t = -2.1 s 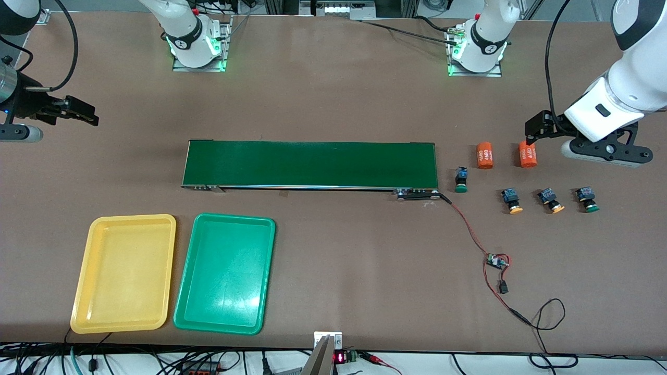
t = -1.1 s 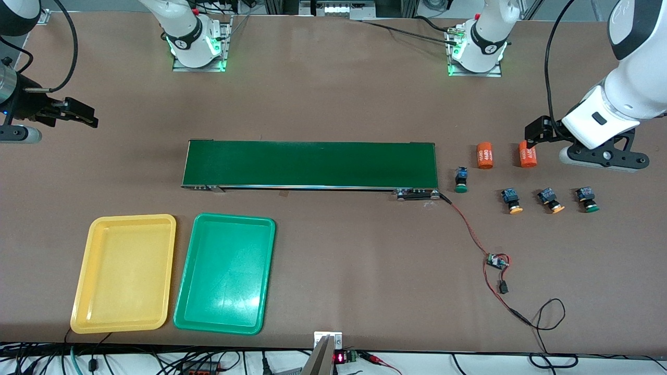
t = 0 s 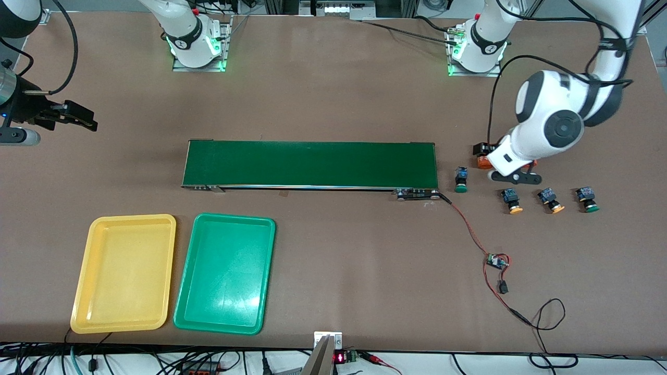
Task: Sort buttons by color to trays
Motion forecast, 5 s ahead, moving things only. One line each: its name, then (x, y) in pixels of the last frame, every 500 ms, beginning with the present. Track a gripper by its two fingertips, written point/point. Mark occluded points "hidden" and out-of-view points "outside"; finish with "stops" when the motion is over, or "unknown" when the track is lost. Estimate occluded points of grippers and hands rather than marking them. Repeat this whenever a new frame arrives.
orange cylinder: (485, 155) (485, 155) (485, 155) (485, 155) hidden (409, 157) (407, 161) (407, 161) (403, 163) (399, 165) (393, 165)
robot's left gripper: (478, 154)/(507, 156) (467, 155)/(492, 157) (472, 159)/(494, 160) (482, 160)/(496, 162) (465, 142)/(478, 151) (417, 149)/(422, 163) (412, 154)/(412, 168) (415, 151)/(417, 178) (432, 157)/(448, 184) (450, 164)/(481, 177) (467, 179)/(500, 186)
robot's right gripper: (55, 127)/(94, 128) (55, 128)/(94, 129) (55, 128)/(94, 129) (55, 128)/(94, 129) (55, 128)/(94, 129) (55, 129)/(94, 130) (55, 129)/(94, 130) (55, 129)/(94, 130) (57, 130)/(95, 131) (67, 132)/(106, 131) (72, 133)/(111, 132)

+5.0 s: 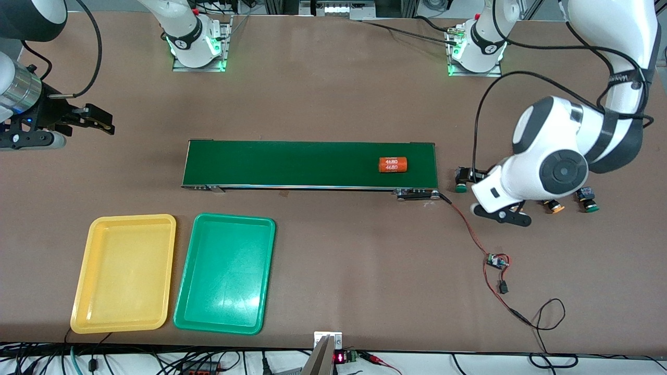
orange cylinder: (393, 165) (386, 162) (380, 162) (374, 162) (367, 162) (361, 162) (354, 162) (348, 162) (341, 162) (334, 161) (328, 161)
green push button: (461, 179) (461, 179) (461, 179) hidden hidden hidden hidden hidden (395, 158) (388, 158) (382, 158)
robot's left gripper: (466, 178)/(499, 185) (453, 180)/(483, 180) (448, 177)/(475, 177) (448, 177)/(467, 178) (454, 178)/(463, 178) (426, 154)/(435, 160) (420, 151)/(429, 156) (399, 152)/(409, 156) (403, 157)/(433, 166) (470, 187)/(503, 190) (502, 198)/(532, 195)

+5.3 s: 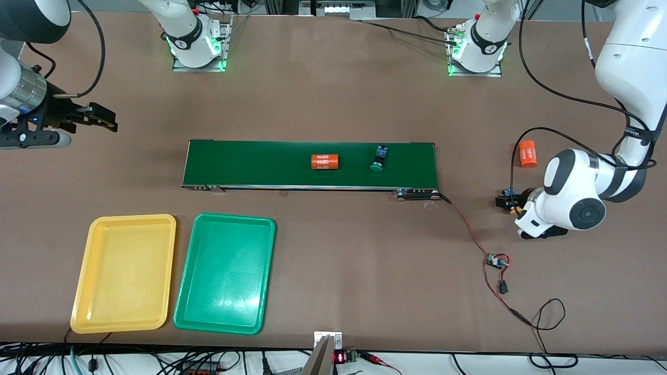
orange cylinder: (324, 161) (318, 161) (312, 161) (306, 161) (300, 161) (295, 161) (289, 160) (283, 160) (278, 160) (272, 160) (267, 160)
green push button: (378, 158) (372, 158) (366, 158) (360, 158) (354, 158) (349, 158) (343, 158) (338, 158) (332, 158) (326, 158) (321, 158)
yellow push button: (512, 201) hidden hidden hidden hidden hidden (387, 164) (381, 164) (375, 164) (370, 164) (364, 164)
robot's left gripper: (500, 198)/(528, 195) (501, 198)/(517, 196) (490, 188)/(503, 188) (433, 165)/(447, 167) (394, 154)/(409, 156) (402, 164)/(432, 164) (447, 173)/(481, 172) (501, 172)/(532, 175) (524, 152)/(553, 154) (514, 148)/(540, 151) (519, 154)/(533, 156)
robot's right gripper: (76, 130)/(114, 129) (126, 115)/(161, 117) (185, 112)/(218, 116) (225, 116)/(256, 120) (226, 120)/(256, 124) (226, 121)/(257, 126) (248, 122)/(278, 126) (258, 130)/(288, 131) (268, 134)/(298, 136) (283, 141)/(313, 144) (286, 149)/(316, 154)

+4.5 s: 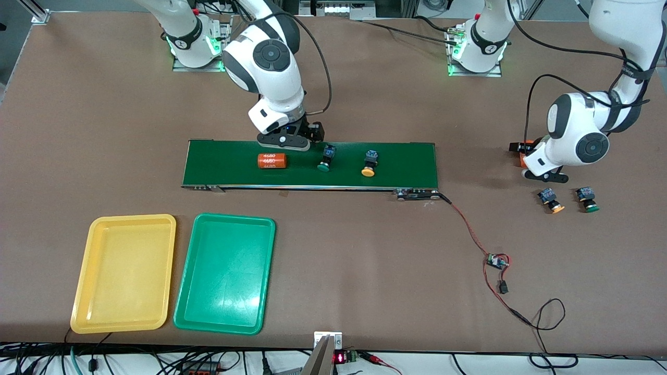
orange cylinder: (271, 160) (266, 160) (260, 160) (256, 160) (250, 160) (244, 160) hidden (231, 160) (229, 160) (223, 159) (218, 159)
orange cylinder: (527, 154) (526, 155) (512, 160) (464, 165) (429, 163) (413, 164) (408, 161) (398, 157) (393, 160) (389, 163) (382, 162)
yellow push button: (369, 164) (363, 164) (358, 164) (354, 164) (348, 164) (342, 164) (337, 163) (332, 162) (326, 162) (320, 162) (315, 162)
robot's left gripper: (514, 149)/(540, 151) (519, 155)/(533, 157) (504, 164)/(519, 170) (459, 159)/(470, 170) (432, 155)/(439, 169) (415, 160)/(419, 174) (410, 154)/(417, 179) (451, 169)/(469, 194) (509, 184)/(537, 200) (539, 190)/(570, 195) (538, 200)/(566, 192)
robot's right gripper: (283, 141)/(313, 145) (287, 150)/(316, 154) (289, 152)/(317, 157) (295, 146)/(322, 154) (296, 148)/(319, 155) (297, 156)/(306, 159) (264, 170)/(275, 172) (200, 199)/(212, 199) (186, 227)/(198, 227) (193, 244)/(204, 244) (201, 250)/(212, 250)

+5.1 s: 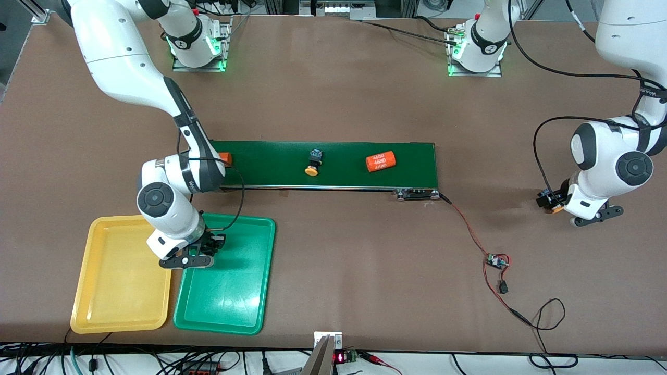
orange cylinder: (217, 159) hidden hidden hidden hidden (188, 162) (178, 164) (156, 171) (153, 172) (153, 172) hidden
orange cylinder: (380, 161) (374, 160) (369, 159) (363, 160) (358, 160) (353, 160) (347, 160) (342, 160) (336, 160) (330, 160) (324, 160)
yellow push button: (314, 162) (308, 162) (303, 162) (297, 162) (291, 162) (285, 162) (279, 163) (275, 163) (271, 163) (261, 168) (207, 183)
yellow push button: (550, 201) (550, 201) (550, 201) hidden hidden hidden (397, 164) (392, 164) (386, 164) (380, 164) (374, 164)
robot's left gripper: (541, 203)/(568, 194) (537, 202)/(561, 194) (541, 201)/(553, 197) (510, 195)/(522, 192) (466, 177)/(479, 177) (408, 158)/(421, 159) (392, 160)/(413, 162) (431, 174)/(459, 172) (515, 188)/(541, 182) (571, 191)/(601, 186) (573, 192)/(603, 190)
robot's right gripper: (203, 250)/(214, 250) (203, 249)/(222, 248) (194, 243)/(219, 244) (187, 202)/(218, 206) (218, 161)/(247, 169) (246, 151)/(274, 157) (256, 158)/(283, 164) (261, 160)/(288, 165) (263, 163)/(283, 167) (258, 172)/(268, 173) (203, 187)/(214, 187)

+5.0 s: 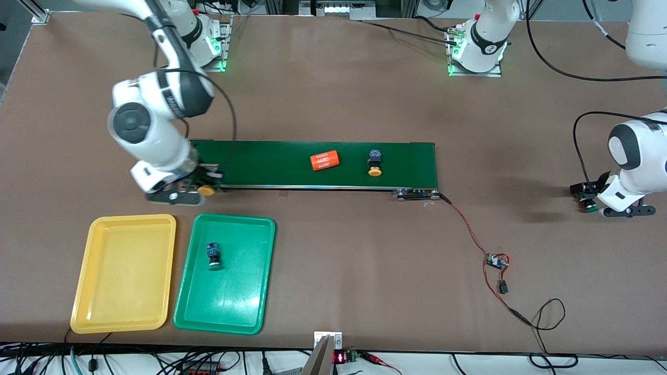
orange cylinder: (324, 160) (319, 160) (313, 160) (307, 160) (301, 160) (295, 160) (289, 160) (282, 159) (276, 159) (270, 159) (267, 159)
yellow push button: (208, 182) (144, 202) (119, 222) (110, 234) (111, 240) (118, 244) stops
yellow push button: (374, 164) (369, 164) (363, 163) (357, 162) (351, 162) (345, 162) (339, 162) (332, 162) (327, 162) (321, 162) (318, 162)
green push button: (588, 199) (588, 199) (587, 199) (567, 200) (534, 202) (478, 194) hidden hidden (394, 160) (388, 160) (386, 160)
robot's left gripper: (573, 192)/(603, 190) (572, 199)/(600, 197) (578, 201)/(590, 200) (575, 201)/(588, 201) (522, 198)/(535, 200) (442, 183)/(454, 185) (402, 164)/(414, 165) (390, 161)/(413, 163) (407, 171)/(439, 172) (472, 167)/(507, 171) (541, 135)/(582, 137)
robot's right gripper: (205, 186)/(216, 187) (142, 206)/(154, 205) (109, 230)/(121, 228) (93, 245)/(104, 243) (102, 251)/(114, 248) (109, 253)/(121, 251) (102, 254)/(129, 248) (106, 243)/(136, 237) (118, 210)/(149, 210) (185, 171)/(213, 174) (244, 154)/(273, 156)

